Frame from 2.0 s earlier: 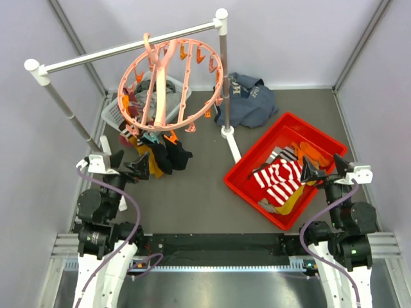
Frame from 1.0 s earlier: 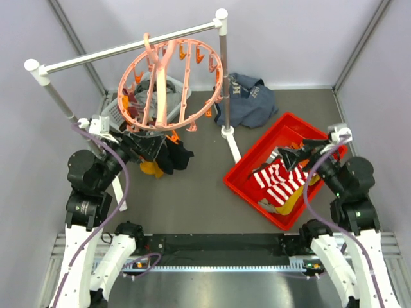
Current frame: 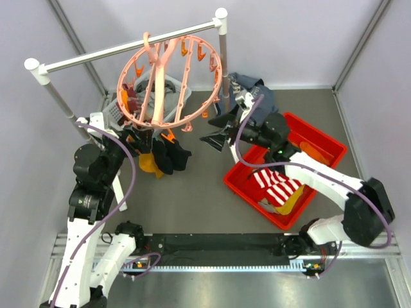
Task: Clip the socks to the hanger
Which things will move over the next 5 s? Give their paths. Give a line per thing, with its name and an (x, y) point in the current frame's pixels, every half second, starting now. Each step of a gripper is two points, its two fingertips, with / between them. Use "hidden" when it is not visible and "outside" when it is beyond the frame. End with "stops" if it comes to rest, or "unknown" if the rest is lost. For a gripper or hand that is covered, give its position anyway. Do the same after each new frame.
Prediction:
pink round clip hanger: (168, 81) (170, 82) (169, 83) (167, 94) (163, 94) (161, 94) (161, 93) (164, 90) (162, 89) (160, 87) (160, 84)
robot's left gripper: (128, 130)/(151, 128) (122, 133)/(145, 129) (121, 133)/(144, 129) (113, 138)/(137, 133) (127, 144)/(148, 143) (138, 146)/(156, 146) (147, 136)/(160, 136) (151, 135)/(162, 134) (152, 132)/(160, 133) (152, 129)/(157, 129) (153, 130)/(158, 130)
robot's right gripper: (200, 137)/(208, 122) (181, 135)/(185, 121) (175, 135)/(176, 130) (158, 151)/(159, 147) (152, 149)/(154, 144) (152, 149)/(155, 145) (152, 149)/(155, 144) (152, 149)/(155, 144) (153, 148)/(155, 144) (164, 158)/(172, 145) (219, 163)/(242, 151)

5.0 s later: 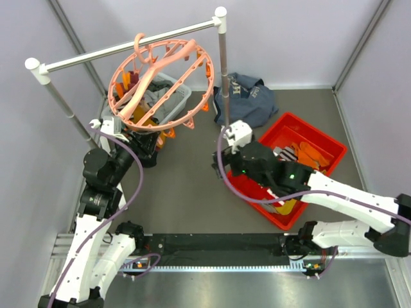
orange sock: (302, 157) hidden (304, 158) (304, 158) (304, 157) (297, 156) (283, 154) (242, 155) (198, 165) (182, 159) (173, 157)
robot's left gripper: (153, 130)/(158, 130) (151, 130)/(156, 131) (151, 131)/(156, 131) (151, 131)/(156, 131) (151, 131)/(156, 132) (152, 131)/(156, 132) (152, 131)/(157, 132) (155, 132)/(160, 133) (159, 133)/(164, 134) (163, 133)/(167, 135) (163, 133)/(167, 135)
robot's right gripper: (214, 163)/(236, 150) (275, 159)/(300, 162) (296, 153)/(307, 157) (293, 142)/(301, 144) (294, 148)/(302, 149) (298, 147)/(299, 147) (290, 145)/(290, 145) (241, 142)/(241, 142) (193, 155)/(194, 155) (176, 145)/(176, 145) (171, 145)/(171, 145)

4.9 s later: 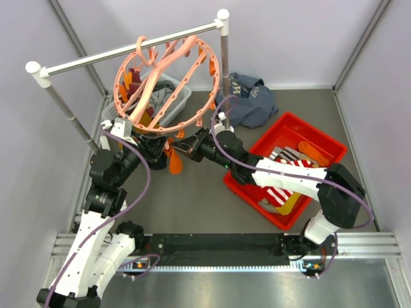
orange sock: (173, 157) (173, 158) (173, 157) (175, 156) (176, 154) (206, 164) (266, 180) hidden hidden (283, 189) (283, 189)
robot's right gripper: (171, 144)/(171, 144) (170, 146)/(170, 146) (171, 143)/(171, 143) (171, 140)/(171, 140) (171, 140)/(171, 140) (194, 157)/(195, 157) (267, 162)/(267, 162) (258, 166)/(275, 165) (185, 160)/(197, 149) (163, 145)/(173, 135) (162, 144)/(169, 137)

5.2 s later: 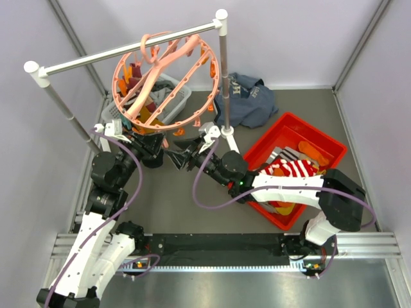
robot's left gripper: (161, 132)/(164, 132) (160, 132)/(164, 132) (161, 133)/(164, 133) (157, 135)/(165, 134) (152, 136)/(166, 134) (155, 136)/(164, 134) (157, 134)/(163, 133) (160, 132)/(160, 132) stops
robot's right gripper: (165, 149)/(173, 141) (163, 149)/(173, 140) (159, 145)/(166, 139) (160, 144)/(162, 143) (160, 144)/(162, 142) (161, 144)/(162, 142) (161, 142)/(163, 140) (161, 144)/(166, 139) (185, 158)/(198, 147) (264, 170)/(279, 169) (276, 186)/(286, 187)

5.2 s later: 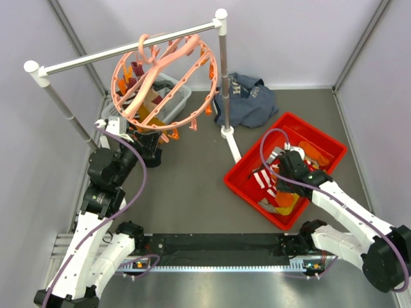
pink round clip hanger: (164, 81) (164, 81) (164, 81) (165, 81) (166, 82) (167, 81) (169, 81) (170, 81) (172, 81) (168, 82) (167, 82)
orange sock: (283, 189) (248, 175) (212, 160) (187, 153) (171, 149) (166, 154) (165, 155) (166, 155) (161, 153) (182, 164) (217, 176)
robot's right gripper: (279, 186)/(281, 186) (260, 171)/(260, 171) (212, 161)/(212, 161) (183, 149)/(183, 149) (171, 145)/(171, 145) (166, 153)/(166, 153) (165, 154)/(166, 154) (166, 154)/(166, 153) (164, 147)/(164, 147) (174, 162)/(174, 162) (219, 174)/(219, 174)

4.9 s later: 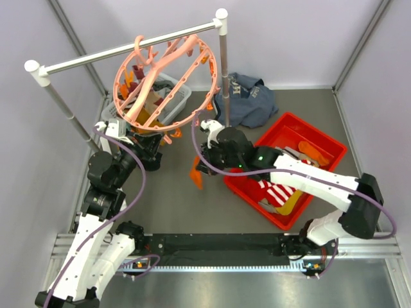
orange sock: (197, 171) (253, 185) (275, 193) (272, 193) (270, 192) (262, 184) (236, 172) (202, 165) (184, 156) (178, 151) (176, 150)
robot's right gripper: (197, 168)/(197, 168) (265, 180)/(265, 179) (270, 187)/(273, 186) (265, 180)/(272, 179) (263, 178)/(267, 177) (262, 176)/(263, 176) (235, 167)/(235, 167) (201, 158)/(201, 158) (186, 147)/(186, 147) (181, 142)/(181, 142) (178, 141)/(178, 141)

